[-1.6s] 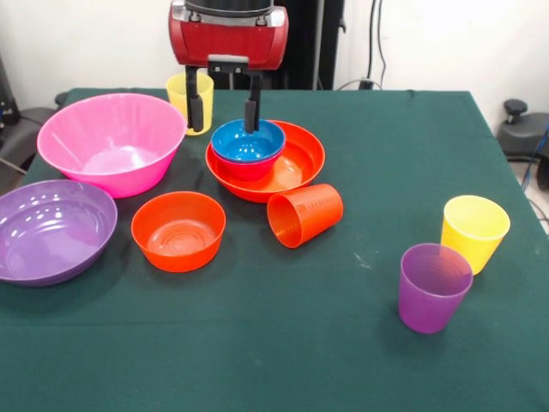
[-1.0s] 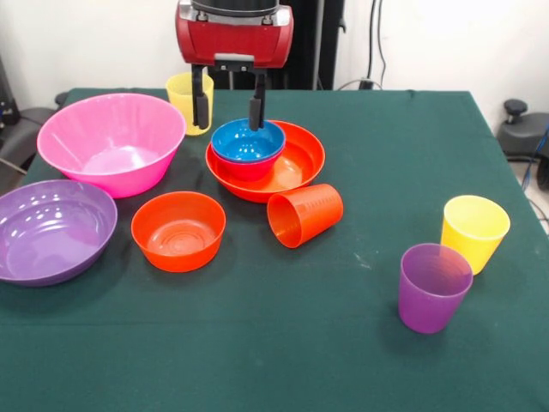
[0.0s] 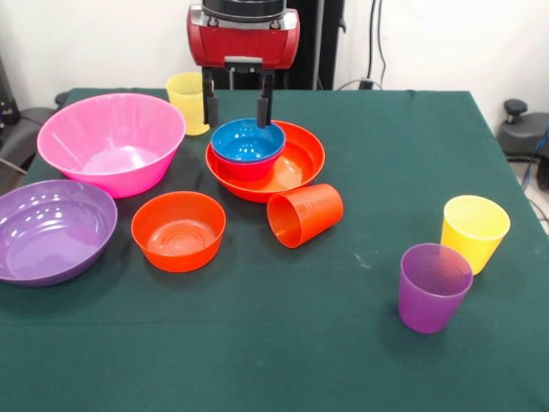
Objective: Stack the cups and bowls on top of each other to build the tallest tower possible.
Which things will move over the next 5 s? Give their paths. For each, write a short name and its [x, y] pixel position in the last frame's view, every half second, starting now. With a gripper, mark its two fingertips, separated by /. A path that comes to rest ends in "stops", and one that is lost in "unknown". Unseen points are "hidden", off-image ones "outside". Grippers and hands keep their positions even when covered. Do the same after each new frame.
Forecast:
gripper: [259, 126]/[221, 125] [273, 134]/[237, 134] [265, 137]/[231, 138] [245, 136]/[210, 136] [247, 138]/[213, 138] [239, 149]/[207, 150] [223, 152]/[192, 153] [228, 153]/[197, 155] [223, 153]/[191, 155] [214, 155]/[183, 157] [235, 165]/[206, 169]

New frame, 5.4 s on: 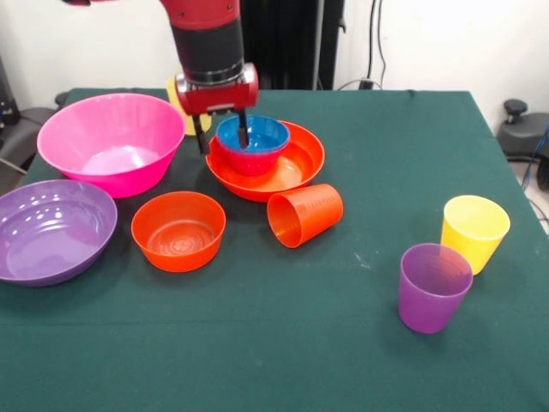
gripper: [243, 147]/[214, 152] [233, 111]/[203, 114] [224, 105]/[194, 108] [233, 109]/[203, 112] [241, 110]/[213, 114] [256, 120]/[229, 126] [269, 125]/[244, 132] [264, 125]/[239, 132] [245, 119]/[219, 124] [228, 115]/[201, 120] [232, 116]/[206, 121]

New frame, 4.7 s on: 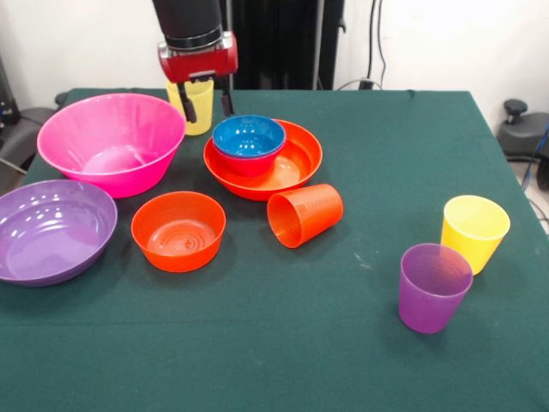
small blue bowl: [249, 139] [249, 139] [249, 139] [249, 139] [254, 137] [251, 134] [250, 133] [250, 134] [267, 140] stops
small pinkish-red bowl: [249, 148] [249, 148] [249, 148] [249, 148] [255, 147] [253, 140] [253, 140] [252, 142] [267, 150] stops
wide orange bowl: [262, 160] [262, 160] [262, 160] [262, 160] [267, 156] [266, 145] [267, 144] [270, 144] [286, 155] stops
gripper: [228, 115]/[201, 120] [237, 118]/[211, 123] [243, 120]/[218, 126] [245, 120]/[219, 127] [250, 131]/[225, 138] [249, 144]/[225, 151] [247, 146]/[223, 152] [246, 146]/[221, 152] [226, 140]/[199, 145] [214, 136]/[186, 142] [214, 131]/[186, 136]

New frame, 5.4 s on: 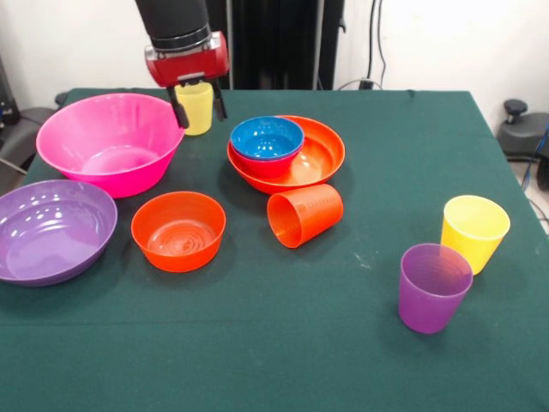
small blue bowl: [267, 140] [267, 140] [267, 140] [267, 140] [267, 140] [267, 140] [267, 140] [267, 140] [267, 140] [265, 140] [255, 140]
small pinkish-red bowl: [267, 150] [267, 150] [267, 150] [267, 150] [267, 150] [267, 150] [267, 150] [267, 150] [267, 150] [265, 150] [255, 149]
gripper: [223, 118]/[195, 124] [232, 115]/[205, 121] [232, 115]/[204, 121] [238, 115]/[211, 121] [268, 121]/[242, 129] [274, 123]/[248, 131] [263, 122]/[236, 130] [257, 121]/[231, 129] [263, 122]/[237, 130] [271, 129]/[245, 137] [260, 129]/[235, 137]

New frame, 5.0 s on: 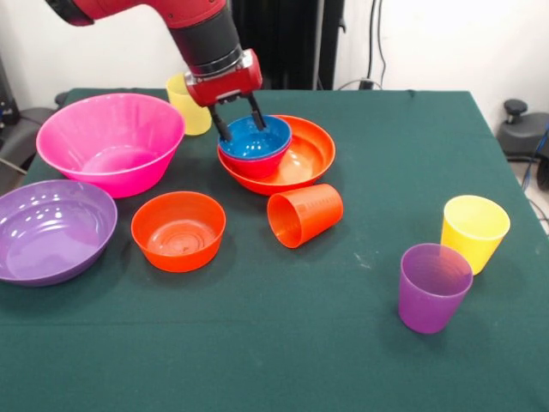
gripper: [261, 129]/[236, 137] [256, 127]/[230, 135] [240, 122]/[213, 129] [238, 121]/[211, 128] [246, 135]/[219, 142] [245, 163]/[218, 171] [243, 176]/[217, 184] [246, 177]/[220, 184] [247, 169]/[221, 177] [252, 156]/[228, 164] [255, 150]/[232, 159]

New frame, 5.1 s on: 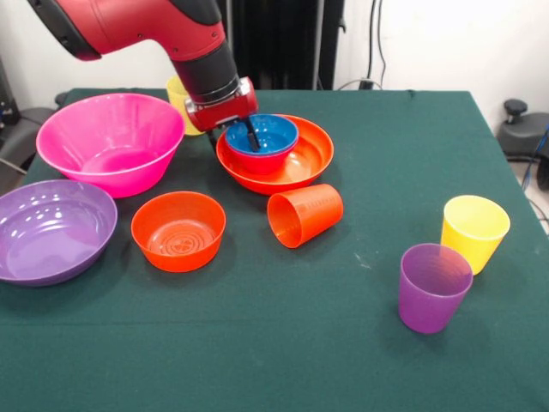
small blue bowl: [262, 138] [262, 138] [262, 138] [260, 137] [262, 133] [258, 117] [247, 93] [244, 77] [211, 67] [170, 66] [143, 70]
small pinkish-red bowl: [262, 148] [262, 148] [262, 148] [260, 146] [262, 142] [257, 126] [246, 101] [243, 86] [210, 76] [168, 75] [142, 78]
wide orange bowl: [274, 155] [274, 155] [274, 155] [278, 154] [280, 152] [277, 140] [268, 118] [264, 105] [231, 97] [192, 100] [166, 106]
gripper: [256, 151]/[233, 159] [256, 151]/[232, 160] [255, 151]/[232, 159] [247, 153]/[239, 156] [248, 151]/[240, 154] [237, 133]/[233, 134] [222, 111]/[218, 111] [218, 96]/[214, 97] [186, 85]/[183, 85] [136, 87]/[132, 88] [98, 99]/[93, 99]

